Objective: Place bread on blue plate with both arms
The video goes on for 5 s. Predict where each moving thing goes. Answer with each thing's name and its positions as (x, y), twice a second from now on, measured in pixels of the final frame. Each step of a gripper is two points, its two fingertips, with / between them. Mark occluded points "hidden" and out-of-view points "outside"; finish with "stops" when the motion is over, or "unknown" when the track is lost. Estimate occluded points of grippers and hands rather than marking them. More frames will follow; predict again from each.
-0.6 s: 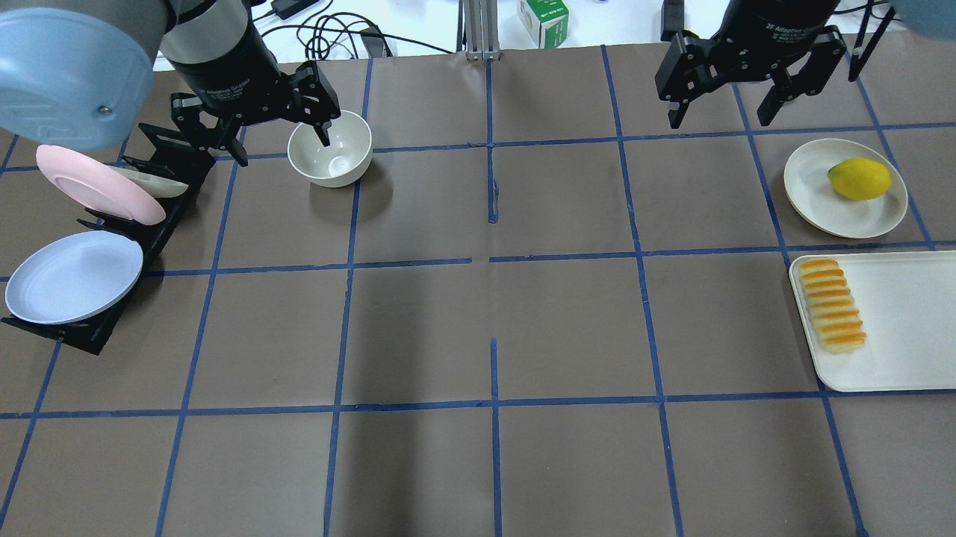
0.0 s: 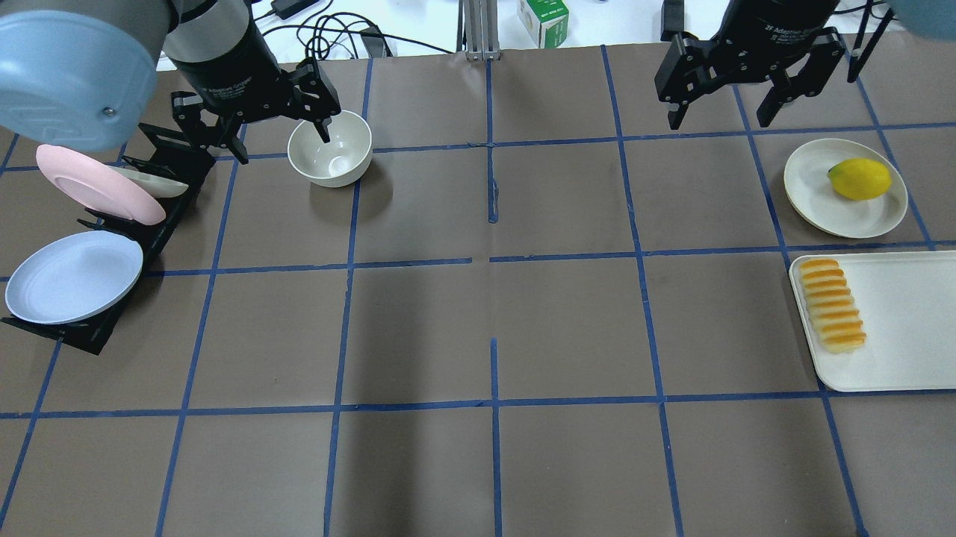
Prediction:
robot's left gripper: (249, 157)/(323, 137) (242, 157)/(316, 136) (177, 161)/(251, 131) (60, 177)/(134, 136) outside outside/(12, 250) outside/(26, 274) outside/(18, 289) (3, 315)/(19, 299) (13, 300)/(13, 300) outside
robot's right gripper: (675, 124)/(756, 122) (674, 124)/(756, 122) (674, 125)/(755, 123) (675, 125)/(756, 123) (683, 128)/(764, 125) (732, 148)/(811, 144) (792, 207)/(861, 207) (807, 268)/(868, 267) (804, 300)/(861, 296) (804, 306)/(859, 303) (808, 306)/(850, 302)

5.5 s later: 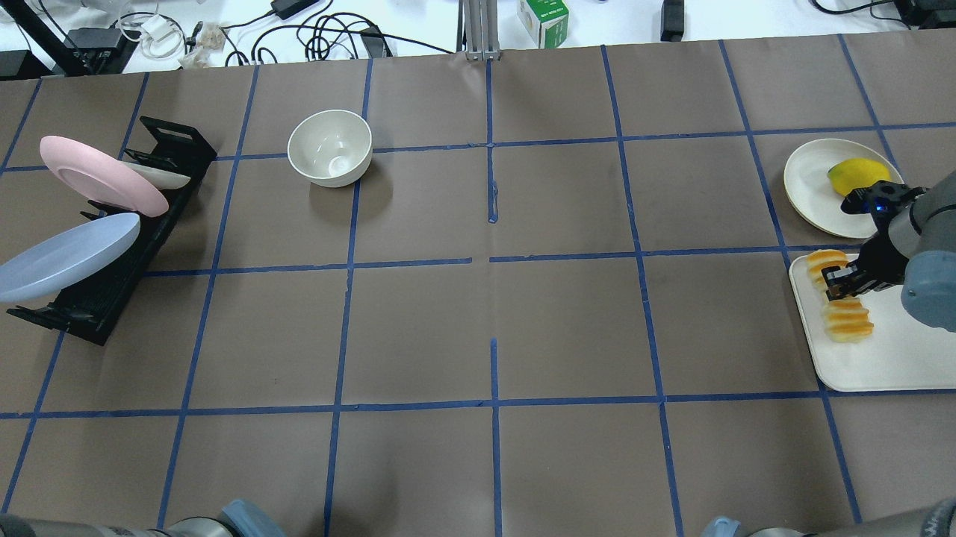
blue plate: (64, 258) (193, 202) (346, 175) (453, 204) (472, 226) stops
ridged yellow bread: (839, 295) (856, 267) (832, 230) (760, 206) (706, 214) (652, 209) (570, 202) (487, 219) (472, 230) (482, 228) (482, 228)
robot's left gripper: outside (131, 243)/(131, 243) (303, 194)/(303, 194) (403, 234)/(403, 234) (427, 256)/(430, 252) (413, 235)/(447, 203) (366, 187)/(423, 164) (285, 166)/(355, 156) (255, 167)/(328, 157) (249, 173)/(322, 163) (246, 174)/(320, 164)
robot's right gripper: (830, 297)/(839, 296) (853, 269)/(860, 269) (836, 225)/(844, 225) (755, 206)/(764, 206) (696, 211)/(704, 211) (647, 204)/(654, 204) (566, 197)/(572, 197) (485, 210)/(491, 211) (457, 222)/(478, 226) (470, 181)/(522, 192) (565, 136)/(628, 141)

